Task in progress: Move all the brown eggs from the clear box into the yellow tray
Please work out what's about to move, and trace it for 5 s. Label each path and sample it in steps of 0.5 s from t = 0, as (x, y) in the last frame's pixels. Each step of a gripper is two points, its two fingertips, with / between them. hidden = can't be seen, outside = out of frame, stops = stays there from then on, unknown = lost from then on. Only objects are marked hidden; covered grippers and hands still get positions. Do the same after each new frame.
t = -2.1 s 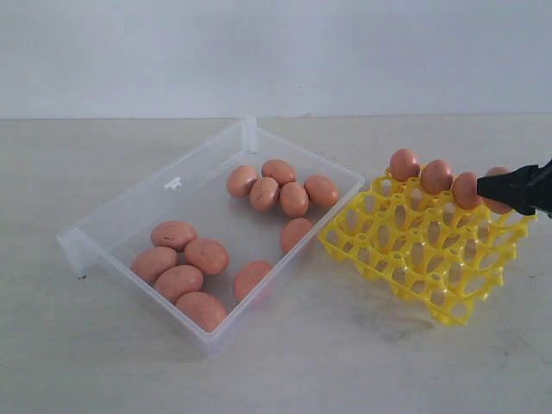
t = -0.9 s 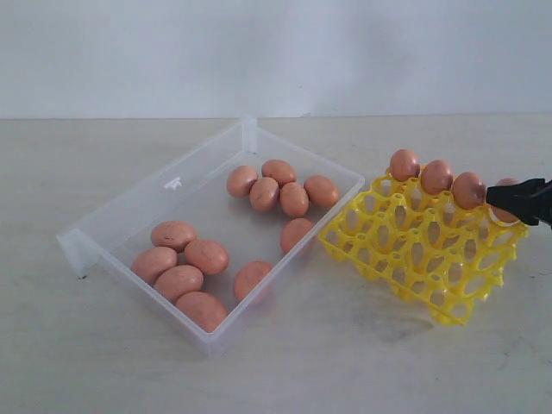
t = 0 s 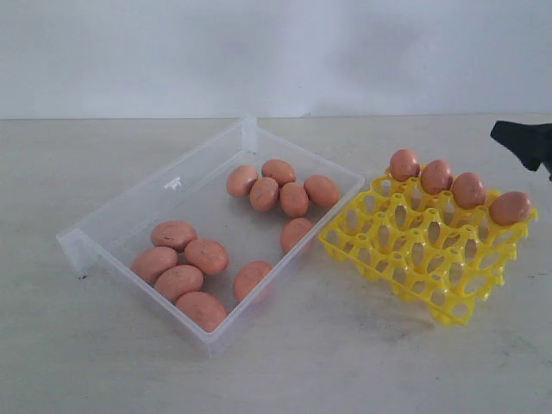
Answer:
brown egg: (206, 256) (206, 256) (206, 256) (206, 256) (206, 256) (209, 256) (213, 255) (216, 254) (219, 254) (204, 191) (229, 177)
robot's right gripper: (495, 127)/(517, 133) (455, 7)/(456, 7) outside (148, 178)/(149, 178) (195, 143)/(195, 143) (205, 219)/(206, 217) (185, 250)/(200, 224) (191, 264)/(206, 238) (194, 271)/(209, 248) (170, 200)/(194, 181) (257, 146)/(291, 131)

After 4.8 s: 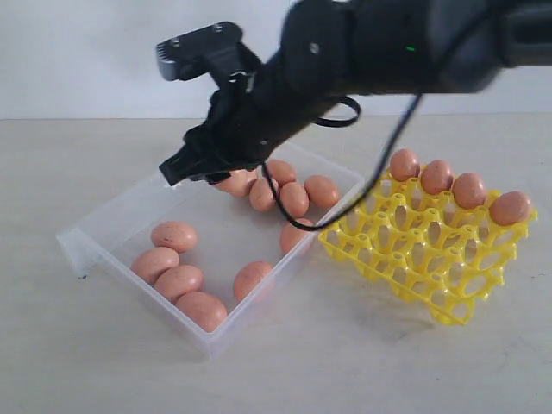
brown egg: (229, 177) hidden (405, 133) (405, 147) (402, 157) (399, 163) (399, 168) (399, 170) (394, 181) (390, 185) (386, 185)
robot's right gripper: (191, 169)/(220, 153) (384, 108)/(421, 113) (382, 106)/(397, 113) (385, 129)/(405, 122) (379, 145)/(398, 138) (376, 163)/(394, 153) (377, 162)/(395, 151) (377, 164)/(395, 154) (373, 178)/(390, 166) (370, 181)/(387, 169) (359, 172)/(380, 158)

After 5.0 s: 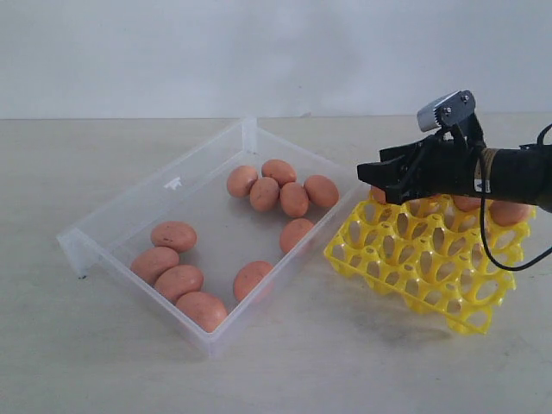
brown egg: (173, 236) (173, 236) (173, 236) (173, 236) (174, 236) (175, 236) (176, 236) (177, 235) (164, 186) (171, 169) hidden
robot's right gripper: (359, 172)/(380, 158) (360, 105)/(380, 93) (224, 168)/(224, 167) (243, 152)/(243, 151) (159, 184)/(161, 182) (151, 218)/(168, 194) (158, 244)/(175, 221) (159, 241)/(177, 219) (141, 186)/(168, 172) (155, 162)/(186, 147) (172, 137)/(208, 126)

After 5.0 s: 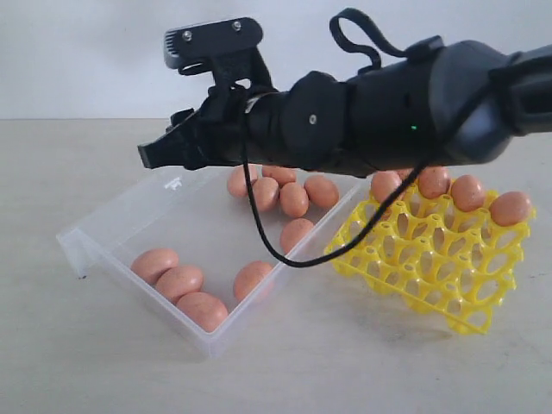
brown egg: hidden (350, 103) (437, 136) (431, 166) (424, 175) (418, 179) (413, 185) (417, 198) (419, 201) stops
robot's right gripper: (172, 137)/(208, 126) (337, 98)/(373, 97) (425, 122)/(448, 123) (413, 166)/(433, 156) (415, 188)/(435, 182) (405, 191)/(425, 185) (399, 178)/(419, 173) (400, 191)/(425, 185) (402, 163)/(432, 160) (420, 97)/(424, 96) (310, 134)/(310, 134)

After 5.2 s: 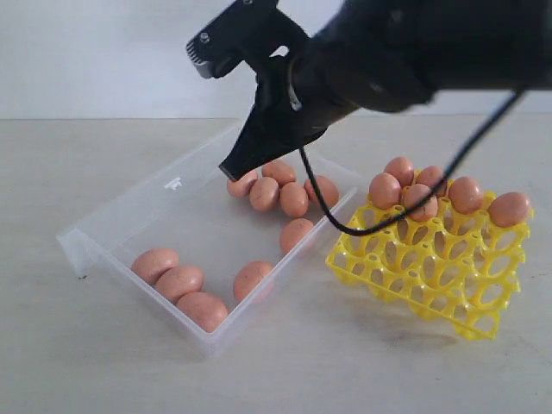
brown egg: (294, 199) (294, 199) (293, 199) (304, 203) (306, 191) (318, 144) (330, 97) hidden hidden (493, 157) (470, 179)
brown egg: (241, 181) (241, 181) (241, 181) (240, 176) (240, 181) (243, 184) (247, 187) (242, 199) (238, 210) (269, 247) (268, 248)
brown egg: (264, 194) (264, 194) (262, 194) (260, 192) (264, 190) (270, 189) (276, 189) stops
brown egg: (279, 173) (279, 173) (279, 173) (284, 173) hidden hidden (291, 172) stops
brown egg: (321, 191) (321, 191) (319, 191) (341, 198) (341, 198) (336, 201) stops
robot's right gripper: (271, 129)/(271, 129) (245, 179)/(276, 167) (281, 185)/(311, 177) (285, 210)/(312, 201) (284, 196)/(311, 186) (272, 83)/(303, 75) (298, 86)/(332, 81) (475, 77)/(506, 99) outside (469, 134)/(481, 140) (442, 172)/(462, 170)

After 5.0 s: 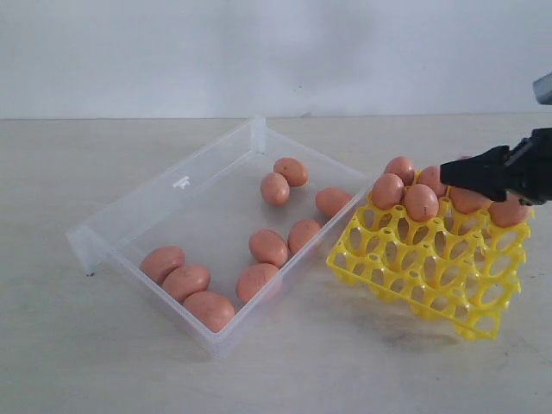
brown egg: (470, 179) (451, 194) (459, 186) (458, 188) (456, 193) (455, 199) (459, 207) (463, 216) stops
robot's right gripper: (442, 172)/(462, 170) (426, 188)/(448, 180) (435, 181)/(459, 173) (435, 186)/(458, 177) (427, 197)/(449, 189) (428, 194)/(453, 186) (424, 194)/(455, 184) (385, 75)/(411, 71) (192, 107)/(224, 91) (151, 126)/(151, 125) (321, 144)/(321, 144)

